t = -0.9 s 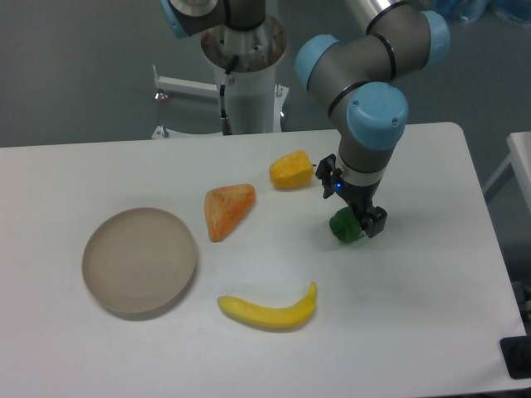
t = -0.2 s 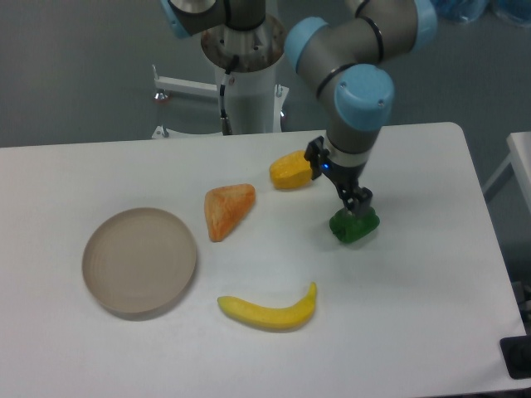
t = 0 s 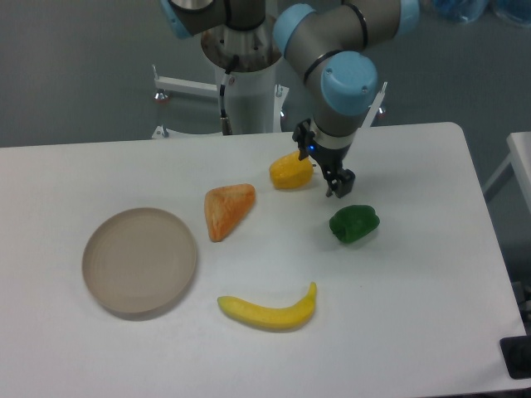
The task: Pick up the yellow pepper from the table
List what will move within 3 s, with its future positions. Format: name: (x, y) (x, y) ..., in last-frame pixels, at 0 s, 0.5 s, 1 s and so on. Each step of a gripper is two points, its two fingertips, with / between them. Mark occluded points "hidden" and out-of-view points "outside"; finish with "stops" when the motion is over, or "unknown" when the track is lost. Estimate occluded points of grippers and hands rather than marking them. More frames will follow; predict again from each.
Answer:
yellow pepper: (291, 170) (291, 170) (291, 170) (294, 171) (311, 173) (342, 177) (358, 189)
gripper: (332, 193)/(305, 160) (308, 178)/(291, 144) (301, 182)/(285, 150) (299, 184)/(285, 158) (315, 176)/(308, 164) (353, 176)/(344, 163) (368, 200)/(359, 186)

